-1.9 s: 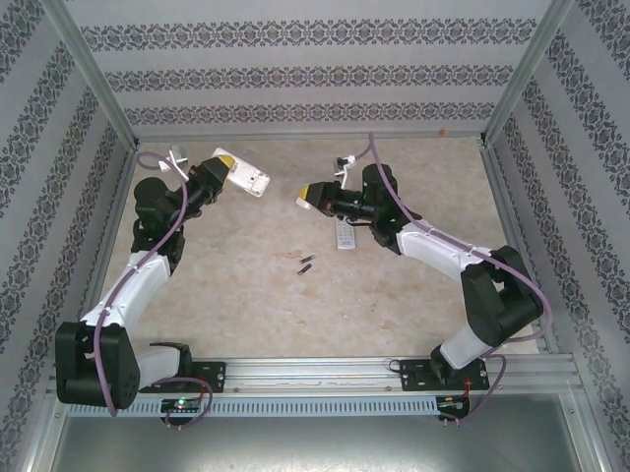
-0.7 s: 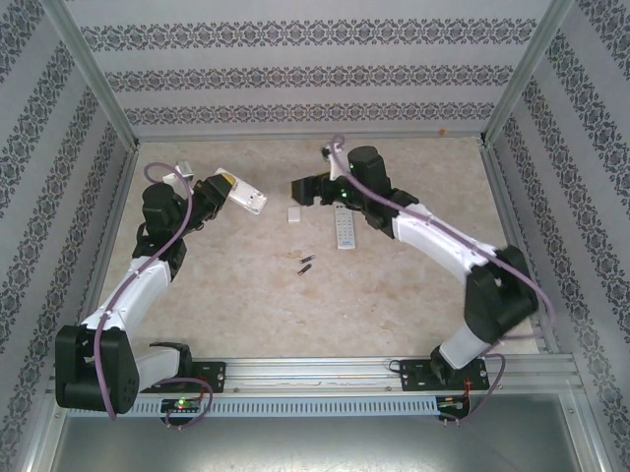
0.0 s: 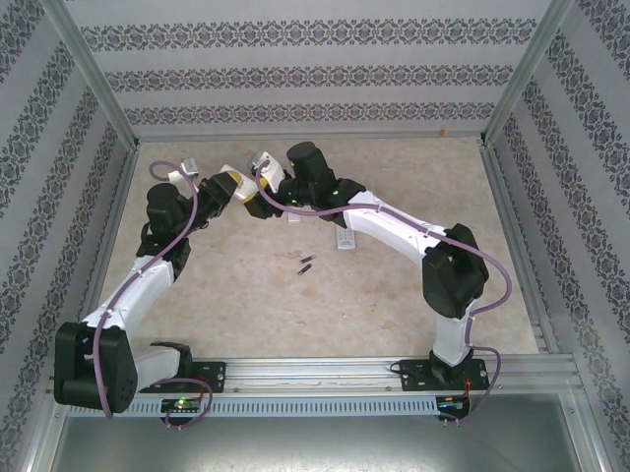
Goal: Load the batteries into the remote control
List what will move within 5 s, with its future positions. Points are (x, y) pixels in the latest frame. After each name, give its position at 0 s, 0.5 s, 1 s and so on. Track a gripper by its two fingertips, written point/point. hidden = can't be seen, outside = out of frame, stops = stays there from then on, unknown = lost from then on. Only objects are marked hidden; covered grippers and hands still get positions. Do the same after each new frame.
white remote with back label: (245, 189) (273, 228) (287, 272) (299, 308) stops
small dark battery: (305, 268) (305, 268) (305, 268) (305, 268) (305, 268) (305, 269) (306, 270) (309, 274) (315, 299) hidden hidden
robot's left gripper: (239, 178)/(240, 175) (196, 185)/(221, 172) (203, 212)/(231, 202) (210, 211)/(235, 200) (210, 211)/(236, 201) (217, 212)/(243, 206) (218, 213)/(244, 208) (223, 220)/(247, 212) (244, 242)/(266, 236) (251, 252)/(273, 247) (252, 253)/(273, 247)
robot's right gripper: (242, 200)/(250, 186) (272, 241)/(277, 226) (299, 313)/(299, 297) (302, 322)/(302, 296) (292, 239)/(309, 235) (293, 257)/(309, 257) (295, 268)/(309, 271) (305, 271)/(307, 271) (309, 304)/(313, 305) (311, 312)/(315, 313) (308, 311)/(317, 313)

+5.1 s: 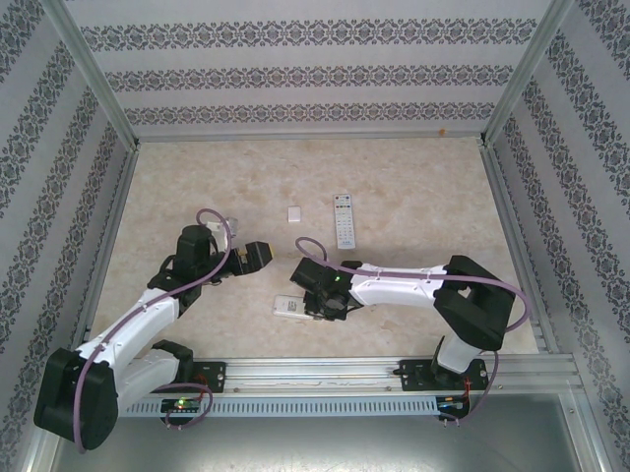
small dark battery: hidden hidden (307, 259) hidden (307, 259) (307, 259) (311, 260) hidden (320, 311) hidden hidden
robot's left gripper: (252, 255)/(274, 250) (263, 290)/(282, 286) (275, 309)/(283, 307) (275, 307)/(285, 304) (256, 291)/(274, 287) (248, 281)/(270, 280) (247, 281)/(270, 280) (255, 282)/(277, 281) stops
robot's right gripper: (309, 311)/(316, 313) (310, 311)/(314, 312) (312, 309)/(313, 309) (309, 304)/(317, 305) (308, 251)/(323, 254) (302, 251)/(313, 256) (310, 255)/(312, 255) (314, 271)/(316, 271) (312, 298)/(314, 298) (317, 301)/(320, 300) (320, 299)/(323, 299)

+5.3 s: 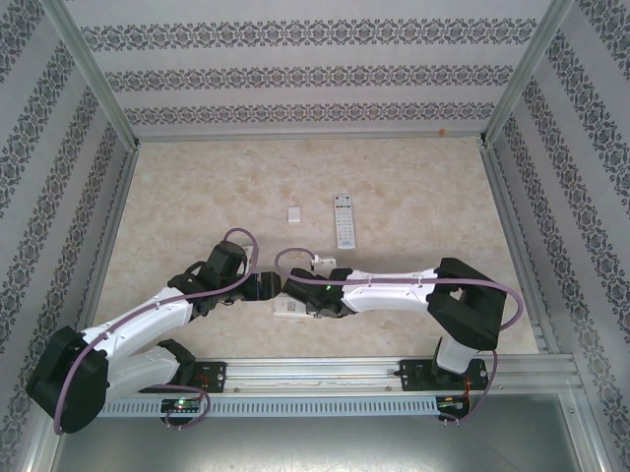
robot's left gripper: (257, 285)/(281, 284) (257, 285)/(281, 284) (266, 299)/(283, 296) (270, 305)/(284, 302) (272, 307)/(284, 304) (270, 308)/(281, 305) (268, 307)/(283, 302) (250, 284)/(275, 279) (239, 274)/(268, 272) stops
robot's right gripper: (317, 298)/(320, 298) (313, 298)/(322, 298) (318, 296)/(325, 297) (316, 301)/(321, 302) (315, 303)/(319, 303) (314, 309)/(317, 310) (313, 306)/(320, 307) (282, 227)/(308, 214) (290, 213)/(301, 188) (292, 223)/(296, 201) (291, 221)/(291, 208)

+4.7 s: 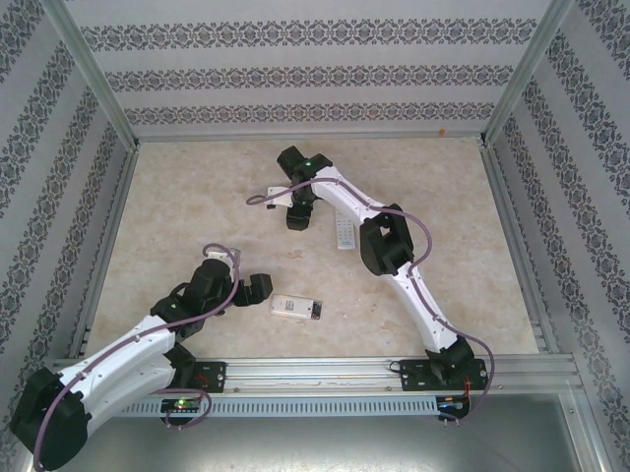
robot's left gripper: (241, 282)/(270, 279) (238, 279)/(267, 277) (233, 274)/(262, 272) (232, 272)/(261, 269) (231, 275)/(260, 271) (231, 276)/(259, 271) (243, 284)/(265, 278) (264, 296)/(278, 292) (271, 306)/(282, 302) (273, 306)/(284, 302) (268, 287)/(284, 281)
robot's right gripper: (292, 224)/(294, 204) (289, 223)/(289, 208) (302, 246)/(310, 229) (314, 312)/(324, 293) (308, 318)/(316, 298) (308, 322)/(317, 299) (314, 281)/(336, 279) (315, 308)/(327, 313) (315, 317)/(326, 319) (308, 319)/(319, 320) (304, 325)/(316, 324)

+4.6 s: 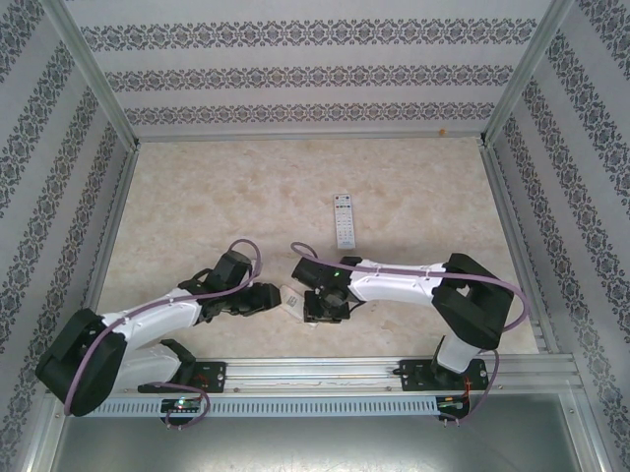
robot's left gripper: (271, 304)/(282, 300) (268, 286)/(285, 280) (268, 301)/(282, 296) (265, 312)/(277, 308) (258, 307)/(273, 301) (256, 309)/(272, 303) stops
robot's right gripper: (307, 322)/(318, 323) (305, 323)/(317, 322) (304, 320)/(320, 316) (300, 311)/(328, 298) (300, 328)/(319, 312) (298, 331)/(318, 311) (298, 331)/(312, 312) stops

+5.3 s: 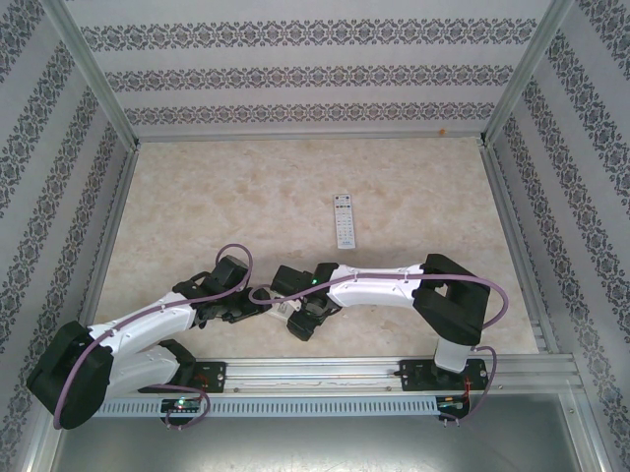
robot's right gripper: (297, 331)/(311, 313) (298, 332)/(313, 310) (299, 334)/(311, 314) (301, 331)/(311, 312) (303, 330)/(313, 312) (305, 332)/(315, 315) (304, 332)/(314, 314) (304, 333)/(314, 315) (300, 333)/(313, 310) (305, 316)/(326, 304) (305, 314)/(322, 313)

